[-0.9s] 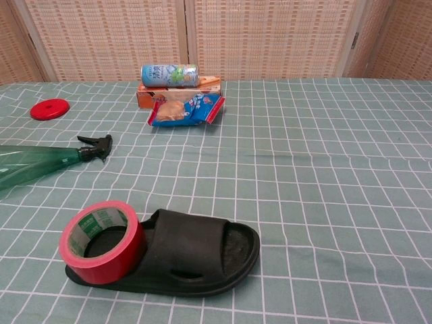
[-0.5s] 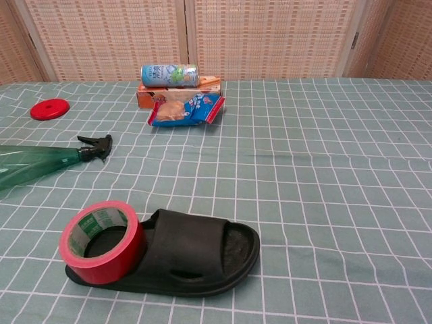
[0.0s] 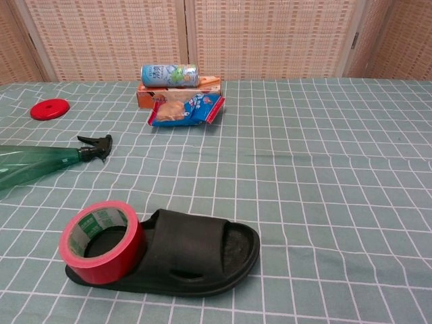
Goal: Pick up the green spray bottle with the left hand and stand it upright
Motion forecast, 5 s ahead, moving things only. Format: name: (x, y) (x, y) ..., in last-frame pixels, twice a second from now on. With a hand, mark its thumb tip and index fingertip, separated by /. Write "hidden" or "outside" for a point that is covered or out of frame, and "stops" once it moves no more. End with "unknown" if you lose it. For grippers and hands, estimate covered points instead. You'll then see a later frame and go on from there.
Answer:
green spray bottle: (32, 164) (32, 164) (32, 164) (32, 164) (32, 164) (32, 164) (34, 165) (35, 158) (30, 110) (10, 54) (25, 59)
left robot hand: outside outside (79, 140)/(87, 111) (81, 145)/(85, 117) (62, 155)/(64, 130) (60, 164)/(62, 140) (62, 169)/(62, 148) (64, 162)/(62, 142) (61, 106)/(55, 86) (32, 32)/(39, 1) (28, 18)/(20, 0)

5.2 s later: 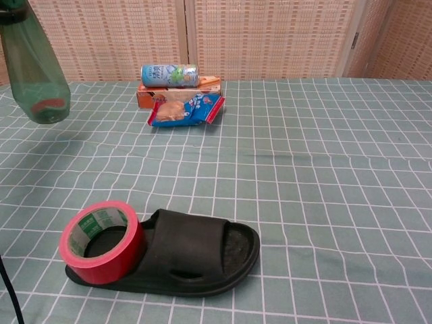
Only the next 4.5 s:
green spray bottle: (31, 61) (38, 67) (46, 82) (51, 89) (57, 91) stops
left robot hand: (26, 12)/(12, 0) (25, 24)/(7, 7) (33, 42)/(14, 30) (41, 49)/(20, 36) (47, 51)/(20, 29) (53, 59)/(14, 26) (58, 72)/(23, 39) (58, 78)/(23, 45) (56, 81)/(22, 46) (40, 78)/(4, 39)

